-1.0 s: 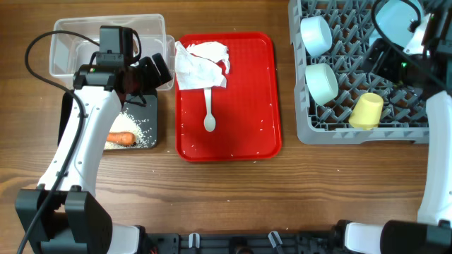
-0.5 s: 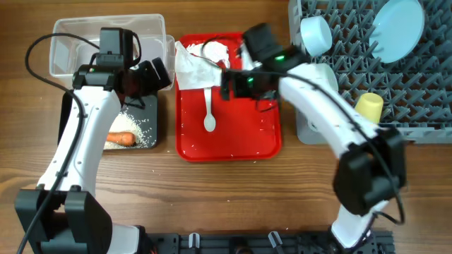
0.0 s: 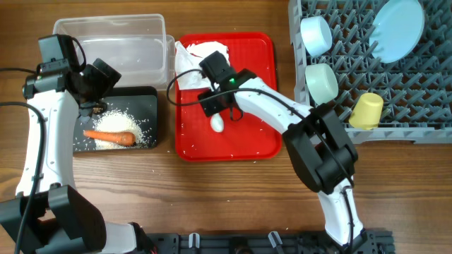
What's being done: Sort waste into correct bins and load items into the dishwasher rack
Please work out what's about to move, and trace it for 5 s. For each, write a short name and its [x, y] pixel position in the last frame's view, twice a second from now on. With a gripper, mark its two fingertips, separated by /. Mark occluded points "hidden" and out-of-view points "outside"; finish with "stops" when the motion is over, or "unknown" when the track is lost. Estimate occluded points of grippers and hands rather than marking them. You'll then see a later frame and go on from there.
white plastic spoon: [214, 109] [268, 101] [323, 93] [360, 89] [371, 94] [382, 99] [388, 102] stops
large white napkin: [198, 70] [198, 70] [198, 70] [198, 69] [199, 68] [199, 67] [202, 66] [127, 30] [118, 53] stops
robot's left gripper: [93, 106]/[115, 78] [93, 106]/[115, 78] [93, 106]/[114, 77] [93, 106]/[114, 77] [97, 105]/[121, 79] [202, 59]/[234, 64] [212, 73]/[212, 73] [154, 20]/[154, 20] [164, 47]/[191, 44] [194, 92]/[213, 87] [161, 20]/[161, 20]
robot's right gripper: [207, 104]/[230, 93] [226, 113]/[230, 112] [262, 74]/[264, 74] [408, 82]/[409, 84] [386, 84]/[396, 100] [376, 71]/[406, 91] [375, 74]/[405, 94] [374, 74]/[405, 94] [373, 76]/[405, 96] stops

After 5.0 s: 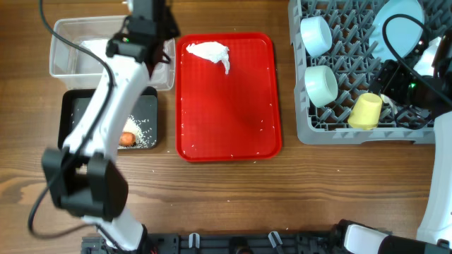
crumpled white tissue: [210, 54] [210, 54] [213, 55] hidden [130, 70] stops
robot's left gripper: [161, 20]/[161, 20] [161, 24]/[193, 18] [211, 50]/[224, 51] [185, 9]/[185, 9] [105, 31]/[139, 21] [95, 18]/[132, 6] [95, 18]/[132, 6] [95, 18]/[132, 6] [82, 17]/[126, 4] [104, 133]/[138, 125] [108, 138]/[141, 131]
robot's right gripper: [372, 79]/[405, 96] [372, 79]/[405, 97] [372, 78]/[405, 96] [372, 79]/[405, 97] [373, 78]/[406, 95] [409, 125]/outside [322, 125]/[357, 124] [322, 129]/[356, 129] stops

